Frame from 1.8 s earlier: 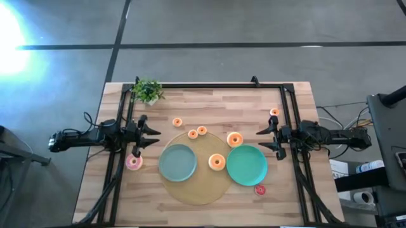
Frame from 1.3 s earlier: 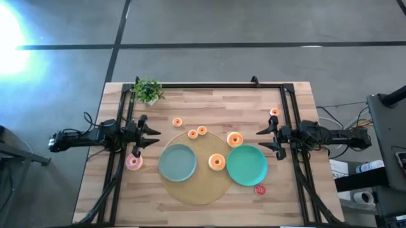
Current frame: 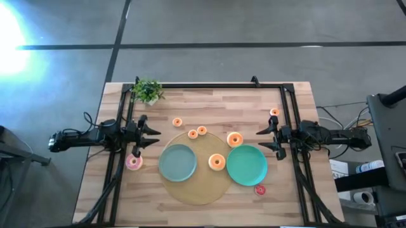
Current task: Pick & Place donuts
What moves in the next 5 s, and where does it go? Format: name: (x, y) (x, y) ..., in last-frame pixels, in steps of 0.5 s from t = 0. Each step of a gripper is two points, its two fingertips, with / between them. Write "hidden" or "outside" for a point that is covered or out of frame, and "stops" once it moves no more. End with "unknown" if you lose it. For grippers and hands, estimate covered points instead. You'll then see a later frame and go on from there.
robot's right gripper: (258, 143)/(256, 135) (258, 143)/(256, 135) (258, 143)/(256, 135) (258, 143)/(256, 135) (258, 143)/(256, 135) (258, 142)/(256, 137) (264, 118)/(261, 117) (252, 117)/(253, 119) (264, 119)/(272, 119) (268, 115)/(276, 114) (268, 115)/(274, 113)

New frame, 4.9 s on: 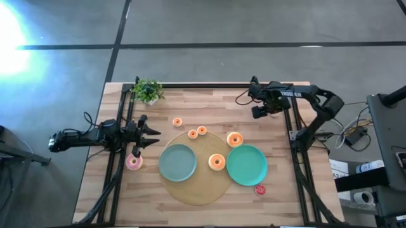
small pink donut: (275, 112) (274, 113) (254, 111) (239, 114) (221, 115) (202, 113) (191, 109) (182, 106) stops
robot's left gripper: (161, 135)/(160, 140) (161, 135)/(160, 140) (161, 135)/(160, 140) (161, 135)/(160, 140) (149, 113)/(145, 113) (151, 109)/(149, 108) (166, 114)/(164, 113) (175, 109)/(172, 108) (182, 104)/(179, 104) (181, 102)/(178, 102) (185, 103)/(182, 103)
robot's right gripper: (268, 115)/(274, 113) (271, 115)/(272, 114) (247, 108)/(247, 108) (238, 112)/(238, 112) (222, 116)/(222, 116) (203, 113)/(203, 113) (191, 110)/(191, 110) (183, 105)/(183, 105) (182, 105)/(182, 105) stops

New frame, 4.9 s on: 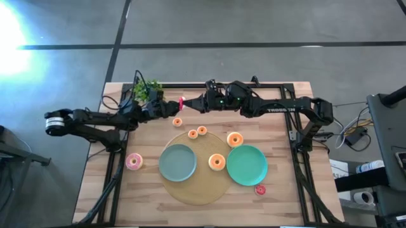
small pink donut: (181, 103) (181, 103) (182, 104) (180, 141) (171, 163) (170, 172) stops
robot's left gripper: (186, 103)/(183, 103) (182, 101)/(180, 101) (184, 103)/(184, 103) (179, 142)/(179, 142) (169, 167)/(169, 167) (171, 173)/(171, 173) (171, 169)/(172, 172) (173, 143)/(176, 147) (174, 122)/(178, 125) stops
robot's right gripper: (183, 102)/(183, 102) (184, 101)/(184, 101) (186, 104)/(186, 105) (214, 113)/(219, 111) (212, 118)/(217, 115) (210, 121)/(215, 118) stops

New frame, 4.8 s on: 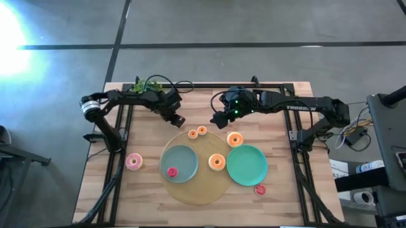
small yellow donut: hidden (182, 122) (187, 125) (192, 127) (198, 130) (199, 131) (198, 135) (196, 140) (192, 152) (186, 170) (183, 172)
robot's left gripper: (175, 121)/(178, 123) (181, 122)/(181, 122) (188, 121)/(188, 121) (192, 127)/(192, 127) (199, 129)/(199, 129) (200, 131)/(200, 131) (202, 125)/(203, 126) (184, 115)/(186, 118) (175, 122)/(177, 127) (174, 126)/(176, 131) (174, 127)/(176, 132)
robot's right gripper: (211, 122)/(216, 119) (210, 122)/(214, 118) (199, 133)/(197, 122) (201, 131)/(198, 121) (201, 135)/(198, 125) (202, 134)/(200, 128) (205, 132)/(205, 132) (206, 128)/(206, 128) (194, 154)/(194, 154) (184, 171)/(184, 171) (183, 172)/(184, 171)

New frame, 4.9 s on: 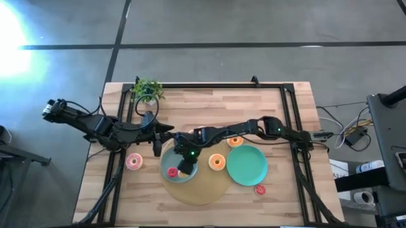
robot's left gripper: (174, 127)/(176, 132) (169, 125)/(171, 130) (157, 115)/(159, 119) (157, 115)/(159, 120) (158, 116)/(160, 120) (158, 116)/(160, 120) (158, 116)/(160, 120) (159, 118)/(162, 122) stops
robot's right gripper: (183, 172)/(183, 172) (182, 169)/(184, 165) (188, 174)/(189, 169) (193, 173)/(193, 167) (188, 165)/(188, 160) (187, 169)/(187, 165) (191, 145)/(192, 141) (203, 131)/(205, 127) (204, 131)/(206, 127) (200, 132)/(201, 129) (199, 134)/(200, 131)

